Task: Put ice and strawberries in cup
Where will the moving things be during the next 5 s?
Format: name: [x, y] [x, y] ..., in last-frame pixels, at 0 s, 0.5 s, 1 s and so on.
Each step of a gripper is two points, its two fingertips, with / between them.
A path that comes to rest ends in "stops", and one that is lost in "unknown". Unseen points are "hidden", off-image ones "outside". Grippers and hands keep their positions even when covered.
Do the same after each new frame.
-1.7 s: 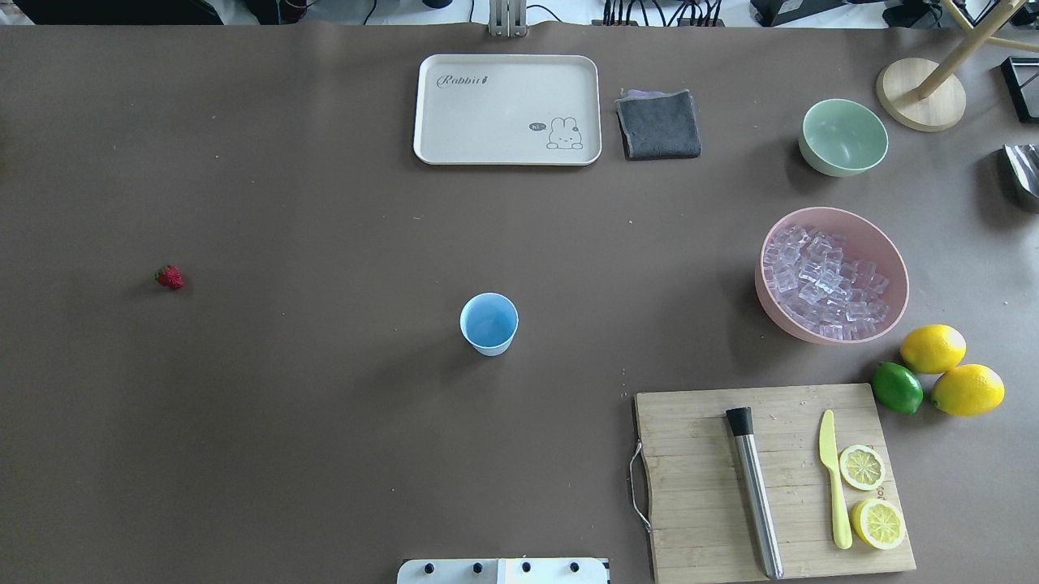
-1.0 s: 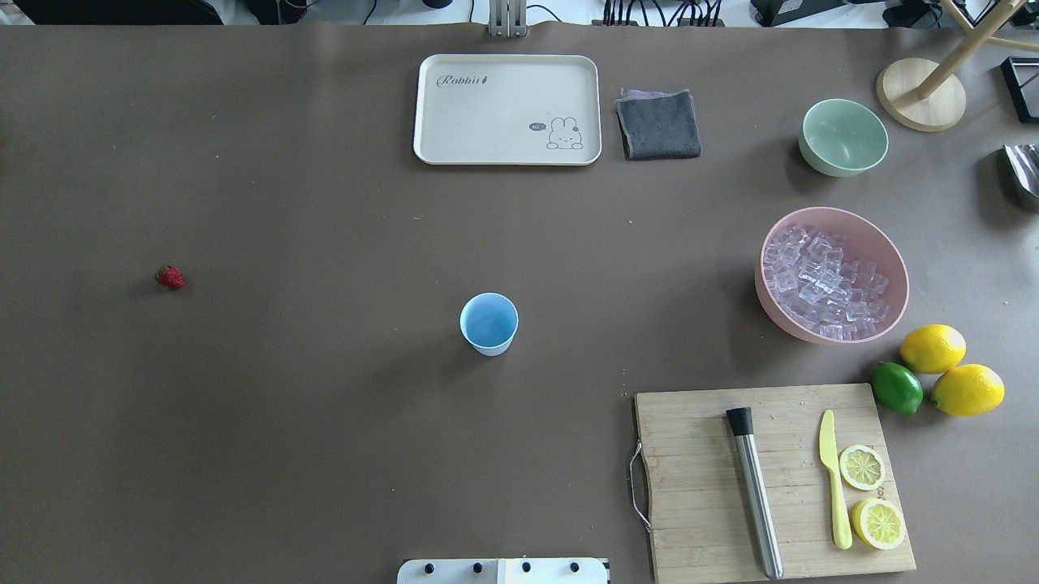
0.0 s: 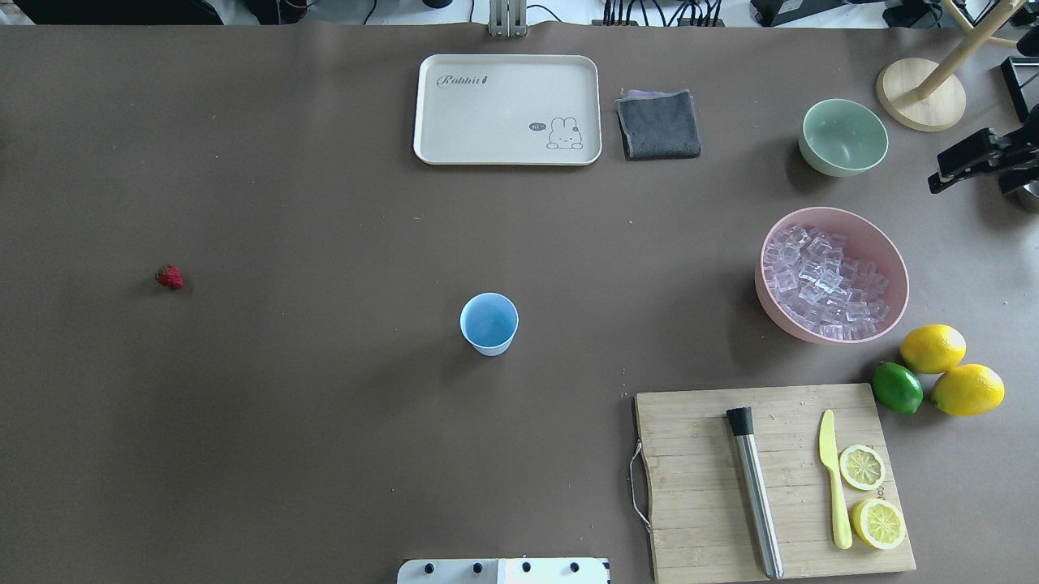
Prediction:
clear ice cube: [825, 282] [825, 282] [825, 282] [825, 282] [825, 282] [824, 282] [823, 281] [821, 280] [815, 275] [772, 243] [682, 247]
robot gripper: [933, 191]/[1003, 191] [843, 223]/[910, 227] [807, 250]/[874, 253] [800, 267]/[865, 270] [798, 277]/[861, 279] [800, 282]/[855, 284] [803, 280]/[846, 283] [807, 279]/[837, 282] [805, 274]/[825, 277] [761, 245]/[783, 246] [670, 250]/[693, 250]

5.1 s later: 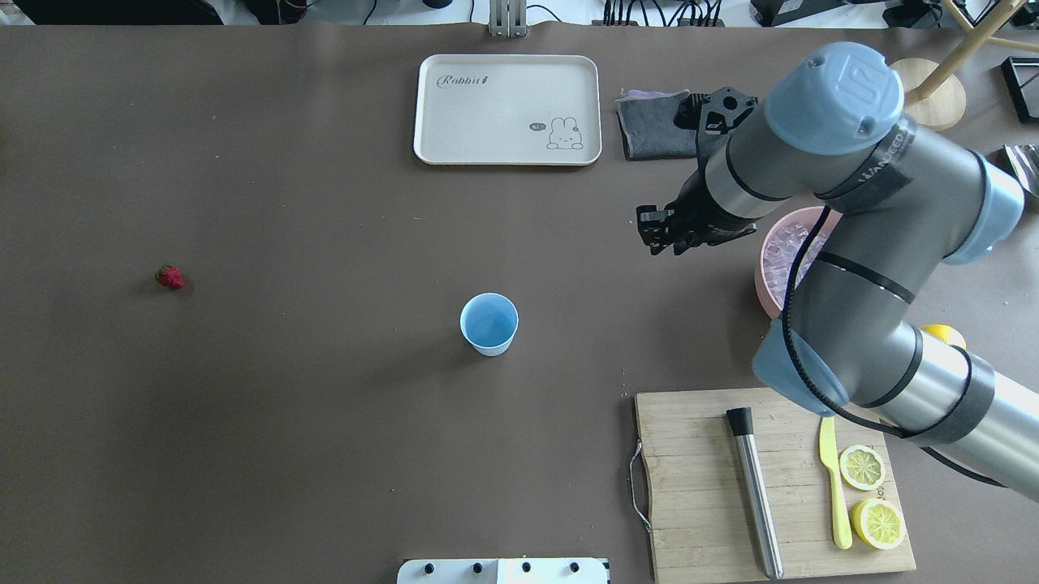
clear ice cube: [666, 250] [566, 277] hidden hidden hidden [490, 336] stops
robot gripper: [654, 253]/[677, 253] [555, 280]/[578, 280] [500, 317]/[521, 318] [484, 324]/[503, 325] [471, 321]/[521, 324] [504, 285]/[577, 290] [641, 254]/[717, 248] [744, 247]/[816, 232] [793, 251]/[862, 232] [807, 259]/[876, 238] [796, 266]/[862, 249]

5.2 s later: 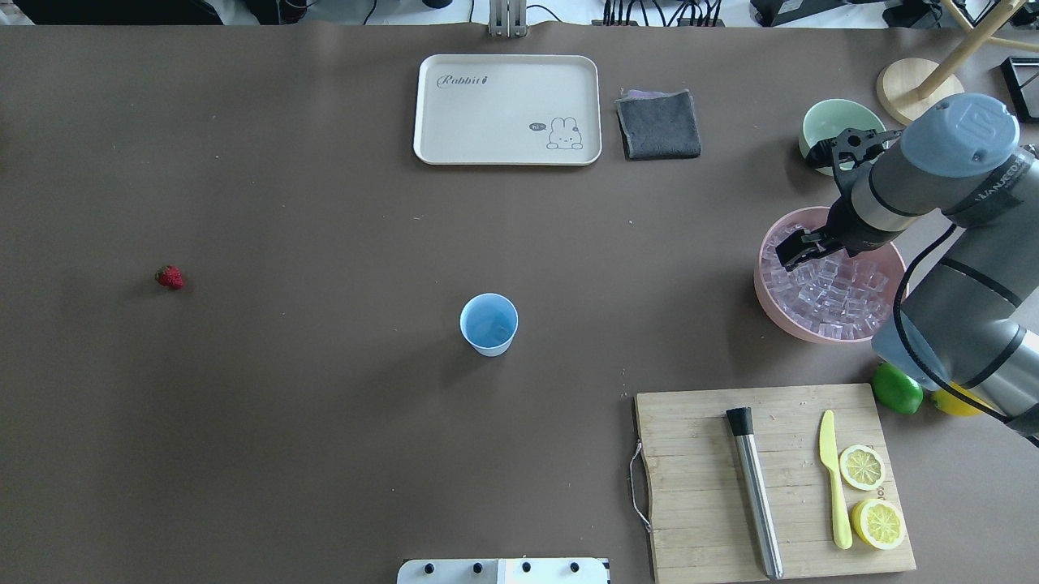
clear ice cube: [820, 292] [820, 292] [822, 291] [822, 290] [821, 289] [805, 281] [775, 265] [745, 248] [673, 252] [575, 285] [509, 317]
robot gripper: [789, 269]/[852, 255] [793, 276]/[855, 263] [806, 285]/[853, 274] [808, 288]/[847, 279] [806, 290]/[841, 281] [791, 282]/[823, 275] [763, 266]/[792, 260] [735, 250]/[761, 244] [663, 253]/[688, 249] [565, 284]/[589, 282] [501, 315]/[524, 313]

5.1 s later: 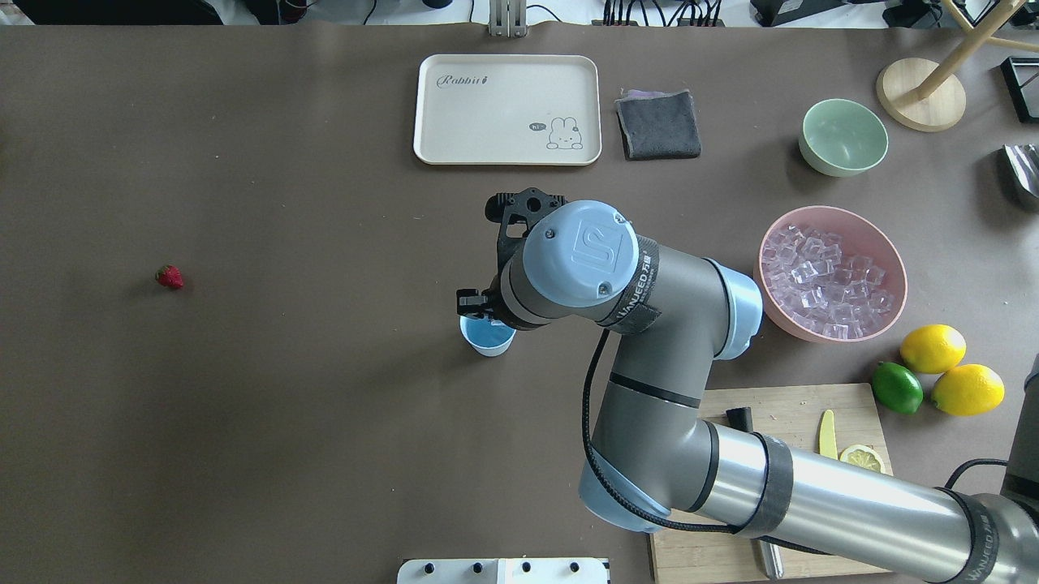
robot gripper: [492, 320]/[515, 318] [476, 322]/[512, 320] [461, 311]/[523, 312] [506, 290]/[580, 291] [616, 270]/[688, 265] [726, 249]/[796, 239] [785, 254]/[853, 241] [806, 271]/[872, 257] [795, 285]/[860, 270] [788, 295]/[851, 278] [787, 299]/[846, 282]

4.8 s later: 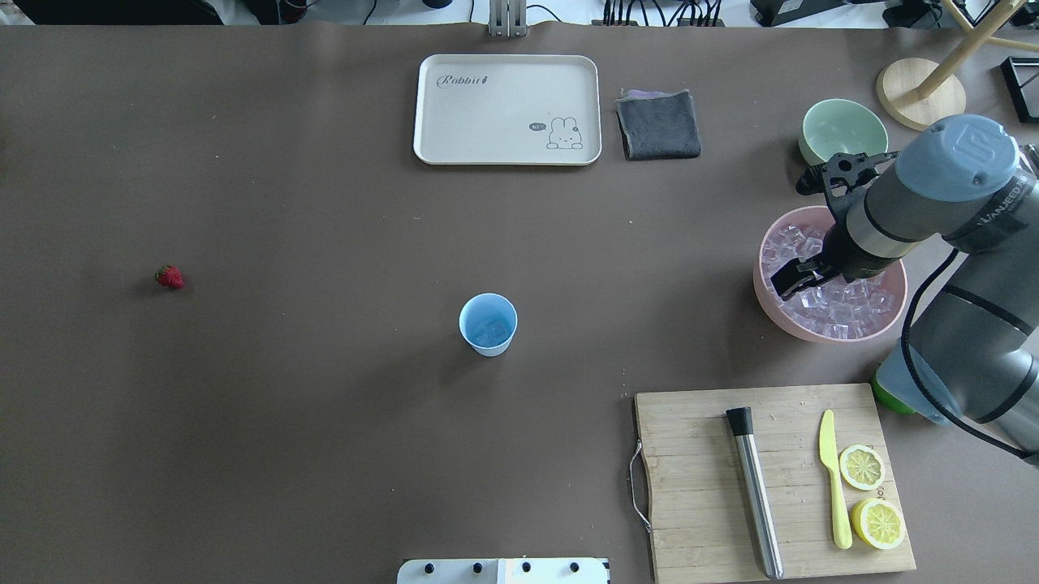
clear ice cube: [813, 298] [816, 298] [819, 298] [823, 296] [824, 283] [822, 264] [774, 259] [645, 280] [527, 300] [509, 318] [494, 333]
robot gripper: [786, 298]/[847, 281] [789, 300]/[845, 283] [794, 299]/[843, 284] [798, 297]/[840, 285] [797, 284]/[838, 273] [792, 264]/[835, 252] [742, 258]/[785, 247] [612, 276]/[656, 269] [495, 294]/[539, 291] [479, 311]/[524, 309] [466, 326]/[511, 324]

